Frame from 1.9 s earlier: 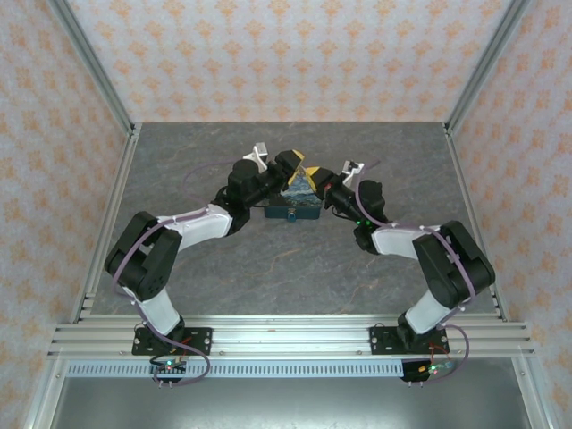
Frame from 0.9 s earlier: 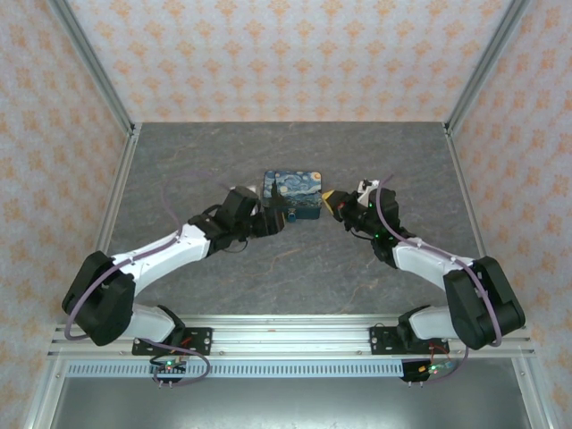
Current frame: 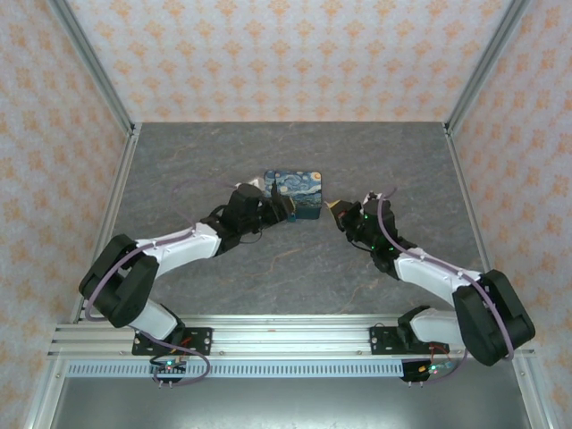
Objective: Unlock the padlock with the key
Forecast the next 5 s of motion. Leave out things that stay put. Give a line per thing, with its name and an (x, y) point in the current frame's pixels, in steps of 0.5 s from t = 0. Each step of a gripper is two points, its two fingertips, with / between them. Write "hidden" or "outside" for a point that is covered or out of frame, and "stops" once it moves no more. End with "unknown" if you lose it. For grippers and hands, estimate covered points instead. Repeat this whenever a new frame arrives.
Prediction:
small silver key: (327, 204) (309, 209) (305, 209) (301, 209) (298, 209) (311, 206) (323, 202) (315, 192) (310, 189) stops
robot's left gripper: (275, 212)/(291, 204) (290, 199)/(302, 184) (296, 200)/(309, 184) (300, 195)/(314, 178) (300, 195)/(314, 178) (301, 195)/(315, 178) (270, 205)/(286, 191) (270, 217)/(285, 214) (282, 219)/(294, 219) stops
robot's right gripper: (332, 206)/(332, 206) (314, 204)/(314, 204) (306, 200)/(306, 200) (302, 204)/(302, 204) (302, 205)/(302, 205) (301, 206)/(301, 206) (326, 202)/(326, 202) (319, 189)/(319, 189) (313, 187)/(313, 187) stops

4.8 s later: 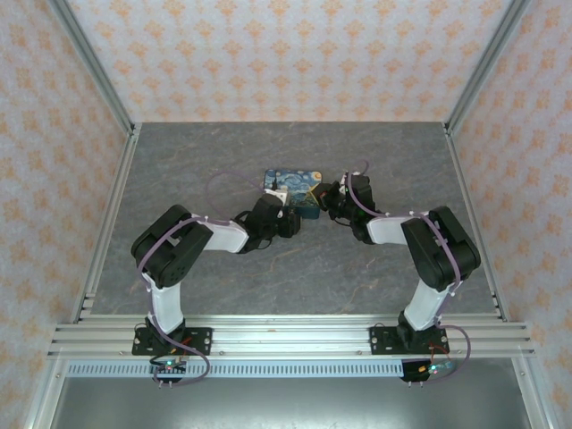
Starry Night tin box: (292, 193) (293, 191) (294, 189) (294, 187) (294, 187) (295, 186) (298, 184) stops
robot's left gripper: (287, 218)/(298, 220) (284, 214)/(295, 216) (297, 214)/(308, 215) (293, 212)/(304, 210) (282, 209)/(295, 207) (287, 209)/(299, 207) (291, 207)/(302, 204) (293, 206)/(300, 202) stops

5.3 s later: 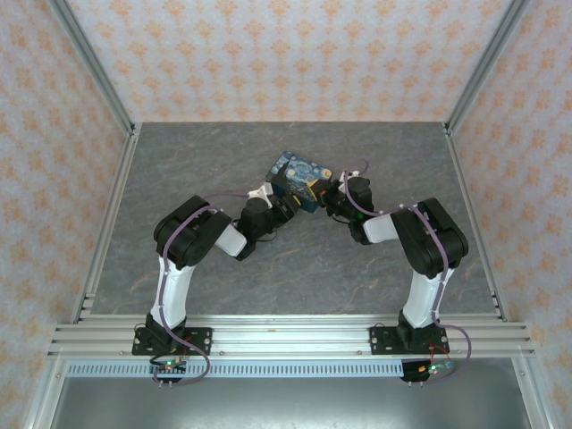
Starry Night tin box: (299, 182) (300, 183) (300, 183) (301, 187) (303, 190) stops
small silver key: (307, 187) (307, 187) (307, 187) (316, 202) (317, 228) (311, 234) (310, 229) (309, 223) (308, 219) stops
robot's left gripper: (293, 205)/(298, 200) (293, 204)/(296, 202) (294, 204)/(295, 203) (293, 208)/(295, 207) (298, 212)/(299, 211) (298, 215)/(299, 214) (300, 212)/(300, 211) stops
robot's right gripper: (310, 185)/(310, 185) (310, 185)/(310, 185) (311, 185)/(311, 185) (321, 197)/(321, 197) (319, 234)/(319, 234) (315, 236)/(315, 236) (312, 232)/(312, 232) (312, 225)/(312, 225) (311, 223)/(311, 223) (312, 219)/(312, 219) (311, 218)/(311, 218)

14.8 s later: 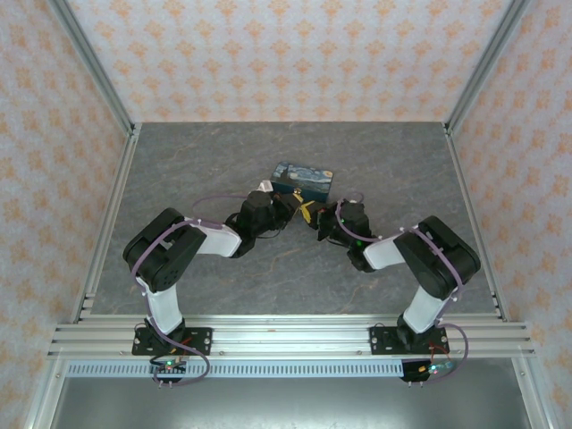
Starry Night tin box: (302, 183) (303, 186) (303, 188) (302, 189) (303, 190) (303, 190) (303, 193) (303, 196) (302, 198) stops
small blue padlock: (300, 197) (302, 199) (304, 202) (303, 203) (304, 204) (304, 205) (304, 207) (303, 210) (303, 213) stops
small silver key: (300, 206) (306, 208) (311, 209) (311, 208) (309, 211) (309, 213) (308, 215) (310, 220) (313, 225) (316, 230) (315, 231)
robot's left gripper: (301, 203)/(301, 201) (303, 206)/(304, 205) (304, 208)/(305, 207) (304, 209)/(305, 208) (303, 210)/(304, 208) (304, 211)/(304, 209) (303, 213)/(304, 212) (304, 217)/(305, 216) stops
robot's right gripper: (304, 206)/(304, 206) (309, 210)/(309, 210) (316, 208)/(316, 208) (316, 208)/(316, 208) (314, 211)/(314, 211) (313, 214)/(313, 214) (313, 217)/(313, 217) (314, 221)/(314, 221) (321, 221)/(321, 221) (324, 231)/(324, 231) (318, 239)/(318, 239)

